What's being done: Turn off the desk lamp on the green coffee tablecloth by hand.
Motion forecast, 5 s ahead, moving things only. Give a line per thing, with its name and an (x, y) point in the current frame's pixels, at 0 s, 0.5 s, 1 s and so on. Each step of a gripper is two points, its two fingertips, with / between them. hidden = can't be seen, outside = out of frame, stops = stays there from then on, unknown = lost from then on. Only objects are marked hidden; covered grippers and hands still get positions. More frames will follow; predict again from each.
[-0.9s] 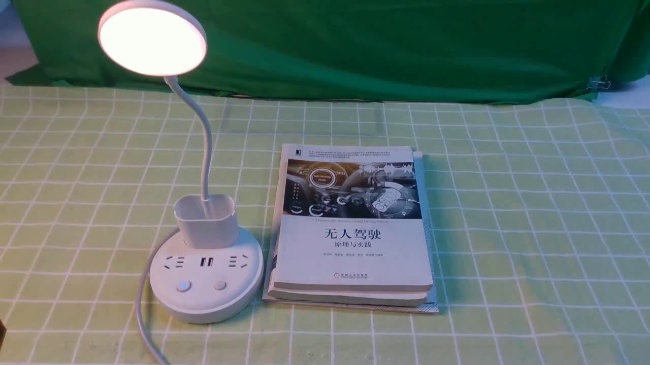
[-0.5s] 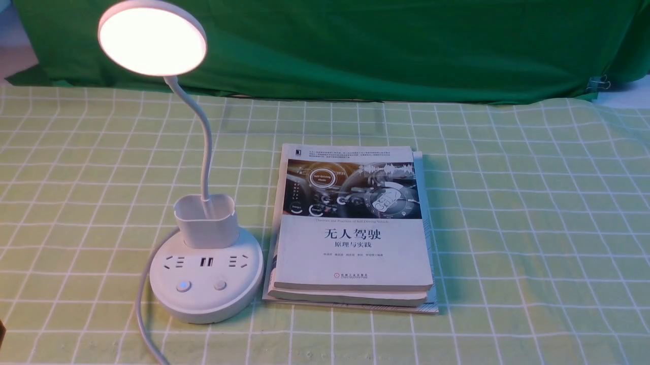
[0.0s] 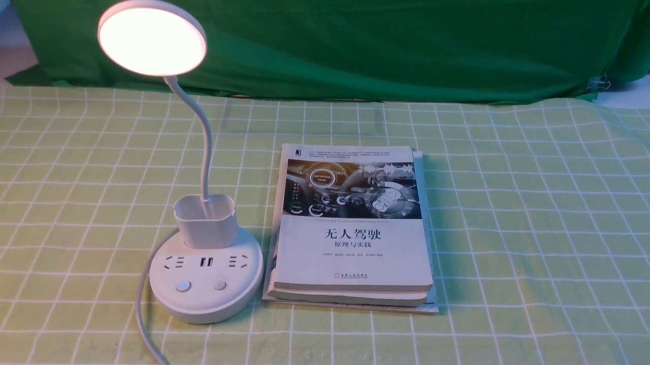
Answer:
robot's left gripper: outside outside (17, 257)/(18, 257) (193, 281)/(193, 281) (224, 279)/(224, 279) (225, 290)/(225, 290) (223, 277)/(223, 277) (230, 285)/(230, 285) (220, 278)/(220, 278) (217, 285)/(217, 285) (155, 265)/(155, 265)

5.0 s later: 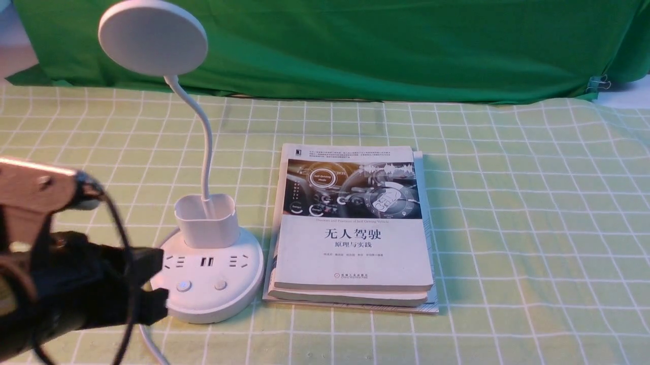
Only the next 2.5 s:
robot's left gripper: (155, 265)/(155, 265) (91, 276)/(92, 276) (64, 268)/(65, 269) outside outside outside

